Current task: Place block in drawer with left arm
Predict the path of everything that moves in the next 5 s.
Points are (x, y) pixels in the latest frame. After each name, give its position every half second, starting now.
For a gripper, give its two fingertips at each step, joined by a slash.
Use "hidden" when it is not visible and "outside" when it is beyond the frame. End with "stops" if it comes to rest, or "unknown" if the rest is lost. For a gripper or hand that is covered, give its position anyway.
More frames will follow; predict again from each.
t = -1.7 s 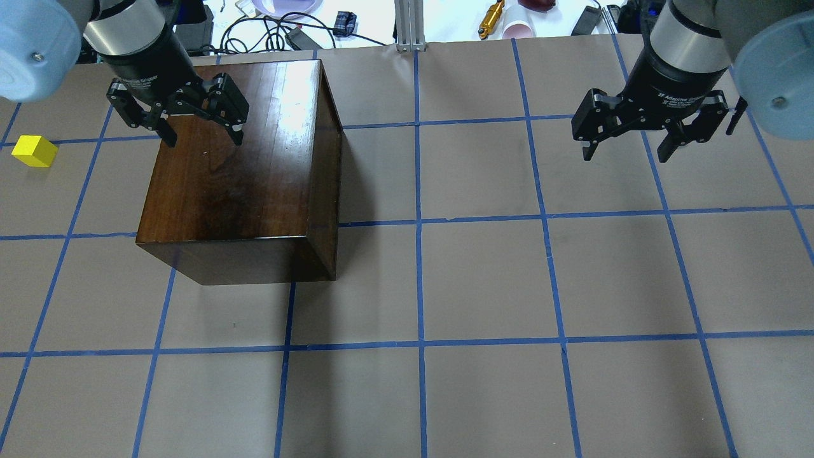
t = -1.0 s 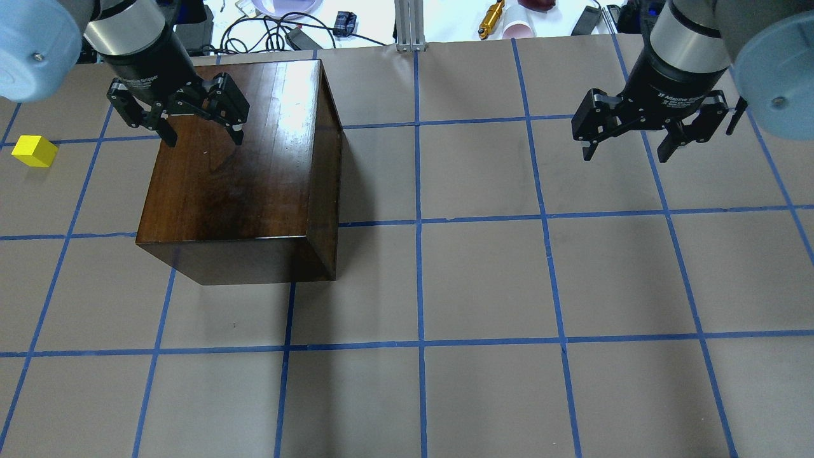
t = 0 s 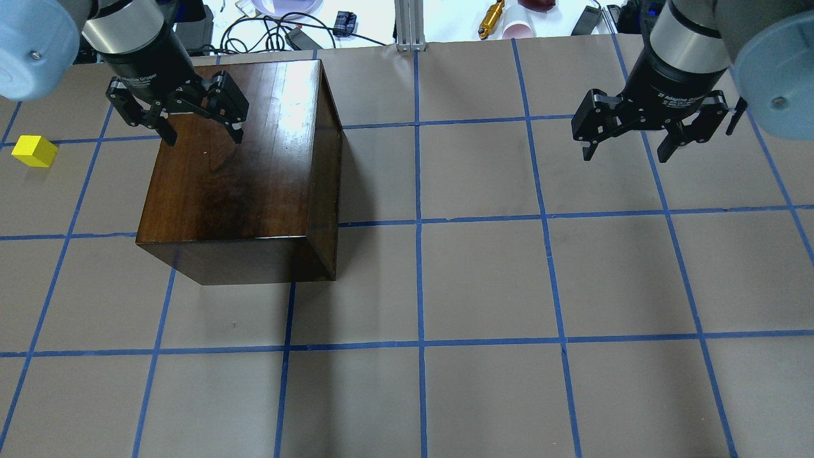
robot's left gripper: (177, 143)/(238, 141) (171, 137)/(232, 133) (91, 121)/(150, 115) (51, 124)/(104, 118) (65, 142)/(110, 134) (98, 159)/(137, 148) (118, 173)/(154, 160) (127, 177)/(162, 165) (131, 179)/(165, 167) (133, 180)/(167, 169) (127, 175)/(162, 164)

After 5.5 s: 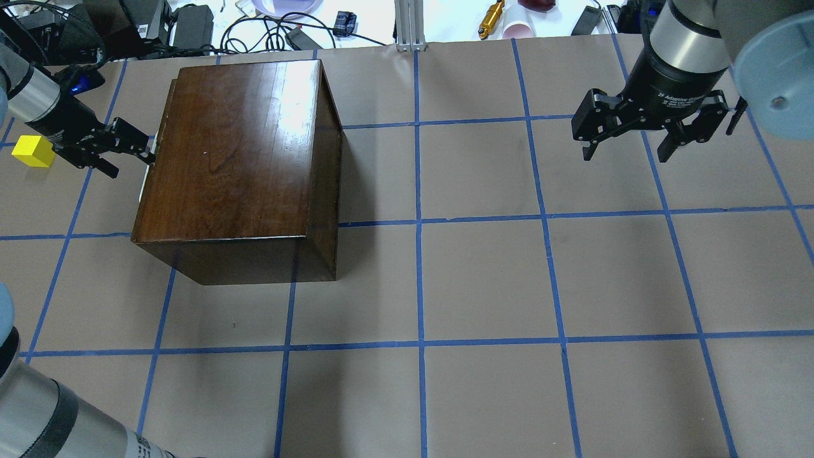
wooden drawer with pale interior: (224, 169) (217, 170) (211, 170) (207, 170) (202, 171) (195, 171) (189, 172) (182, 172) (174, 173) (169, 174) (168, 174)
robot's left gripper: (119, 176)/(155, 166) (109, 174)/(147, 166) (99, 170)/(139, 163) (96, 169)/(136, 163) (89, 167)/(130, 163) (82, 166)/(124, 163) (74, 166)/(117, 164) (68, 165)/(111, 164) (62, 166)/(105, 166) (53, 170)/(95, 170) (49, 167)/(92, 167)

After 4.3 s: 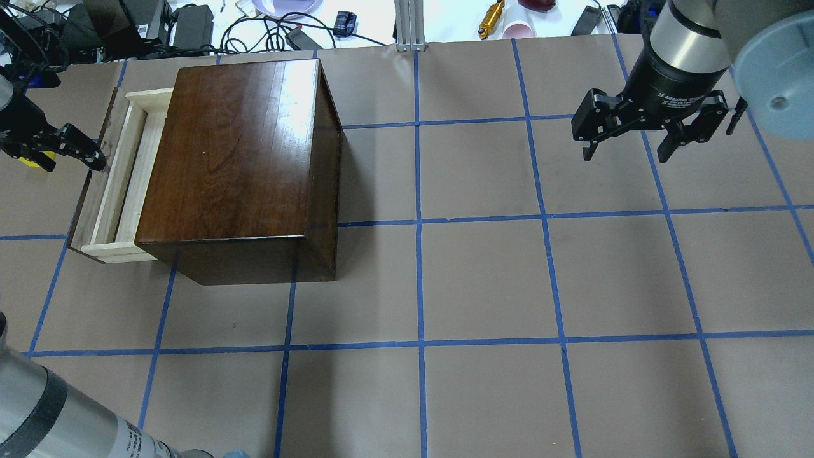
robot's left gripper: (55, 169)/(97, 169) (52, 169)/(94, 169) (42, 161)/(86, 160) (25, 151)/(69, 151) outside/(39, 142) outside/(28, 149) outside/(26, 157) outside/(31, 154) (4, 149)/(41, 154) (12, 148)/(48, 152) (24, 150)/(48, 152)

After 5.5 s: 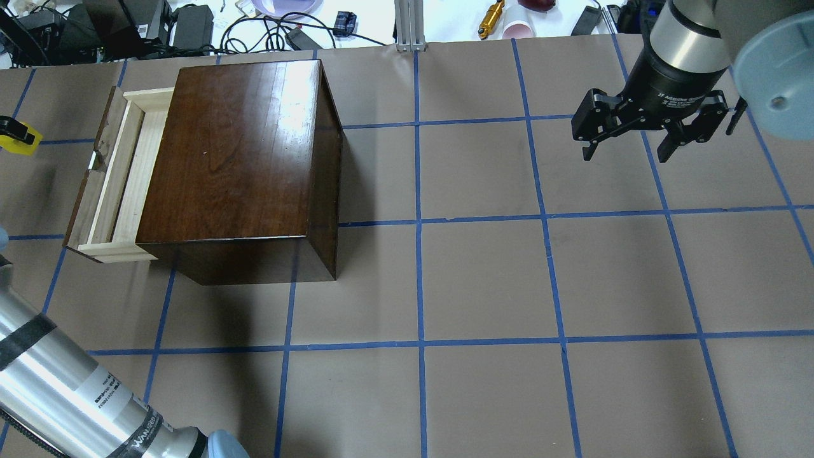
yellow block: (19, 139) (8, 103) (31, 92) (76, 108) (105, 129) (128, 147) (134, 159) (137, 165) stops
robot's left gripper: (10, 135)/(31, 139) outside/(16, 105) (17, 86)/(42, 85) (71, 116)/(98, 110) (105, 144)/(131, 136) (122, 152)/(147, 146) (130, 161)/(155, 156) (115, 160)/(157, 151) (86, 146)/(133, 136) (77, 127)/(132, 119) (133, 119)/(192, 108)

